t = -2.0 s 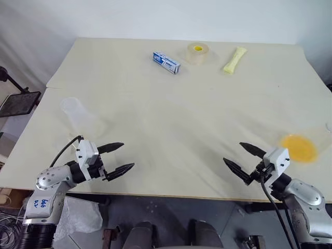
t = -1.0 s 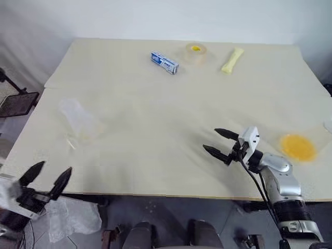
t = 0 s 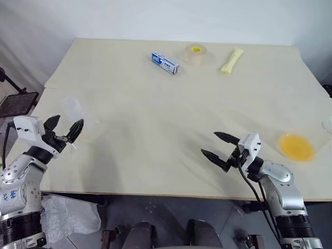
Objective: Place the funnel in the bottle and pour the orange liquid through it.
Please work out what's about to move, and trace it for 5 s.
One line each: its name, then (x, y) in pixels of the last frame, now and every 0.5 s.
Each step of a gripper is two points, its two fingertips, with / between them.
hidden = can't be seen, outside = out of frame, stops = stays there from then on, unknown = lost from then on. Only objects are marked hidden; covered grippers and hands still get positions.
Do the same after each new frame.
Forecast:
translucent plastic conical flask: (81, 119) (81, 119) (106, 98) (151, 107) (185, 120) (184, 120) (182, 120) (181, 120) (185, 121) stops
left gripper: (60, 115)/(83, 119) (68, 105)/(86, 109) (100, 82)/(114, 89) (152, 91)/(162, 100) (189, 103)/(197, 114) (156, 106)/(168, 119) (114, 111)/(129, 125) (57, 139)/(77, 150) (29, 149)/(55, 157) (46, 137)/(67, 144) (63, 138)/(72, 141)
right gripper: (213, 133)/(201, 149) (214, 131)/(201, 148) (217, 129)/(204, 145) (228, 130)/(212, 146) (235, 132)/(217, 147) (233, 131)/(217, 147) (231, 130)/(217, 148) (231, 133)/(219, 151) (228, 134)/(217, 152) stops

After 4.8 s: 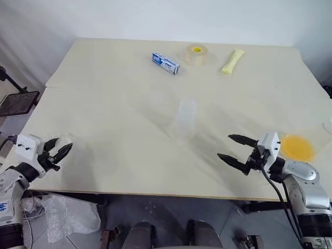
clear plastic funnel: (68, 142) (74, 142) (106, 101) (150, 77) (173, 82) (176, 95) (180, 100) (184, 100) (186, 101) stops
left gripper: (59, 138)/(73, 143) (69, 137)/(72, 139) (100, 96)/(103, 98) (143, 72)/(146, 75) (168, 78)/(170, 81) (172, 92)/(173, 94) (177, 95)/(179, 97) (187, 90)/(188, 93) (169, 85)/(174, 91) (134, 92)/(143, 105) (137, 109)/(144, 129)
right gripper: (228, 136)/(217, 154) (228, 134)/(216, 152) (231, 128)/(219, 147) (231, 124)/(216, 143) (231, 124)/(215, 143) (233, 126)/(215, 144) (234, 128)/(215, 146) (235, 130)/(215, 148) (242, 132)/(220, 148) (271, 141)/(243, 149) (316, 150)/(285, 152)

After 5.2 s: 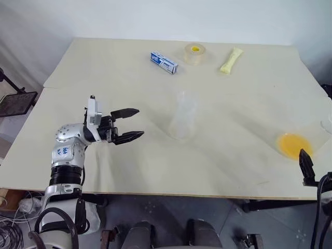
clear carafe: (306, 139) (306, 139) (305, 139) (305, 137) (254, 93) (229, 84) (225, 71) (219, 63) (220, 60) (220, 57) (220, 54)
left gripper: (140, 110)/(144, 132) (141, 110)/(146, 132) (141, 111)/(147, 133) (140, 111)/(147, 133) (144, 107)/(150, 129) (145, 106)/(151, 129) stops
right gripper: (331, 148)/(302, 149) (331, 131)/(313, 129) (331, 117)/(319, 112) (331, 112)/(316, 111) (273, 63)/(243, 75) (212, 60)/(199, 83) (199, 58)/(194, 82) (189, 61)/(190, 83) (186, 64)/(189, 82) (185, 64)/(189, 80) (184, 64)/(189, 78)

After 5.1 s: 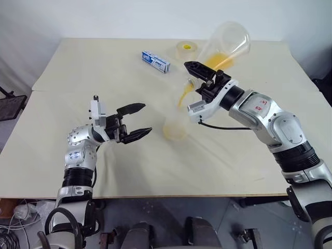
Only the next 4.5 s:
clear carafe: (220, 53) (222, 51) (222, 50) (222, 47) (221, 45) (221, 42) (223, 60) (246, 89) (259, 106) (258, 113)
left gripper: (146, 105)/(153, 128) (146, 105)/(153, 128) (146, 105)/(153, 128) (146, 105)/(153, 128) (146, 105)/(153, 128) (146, 104)/(153, 126) (147, 102)/(153, 125) (145, 102)/(152, 124) (138, 100)/(149, 116) (133, 102)/(145, 116)
right gripper: (184, 64)/(189, 78) (185, 64)/(190, 77) (185, 65)/(189, 77) (184, 64)/(189, 75) (183, 66)/(188, 75) (183, 64)/(188, 73) (200, 53)/(193, 72) (252, 60)/(233, 72) (283, 80)/(256, 82) (283, 58)/(253, 68)

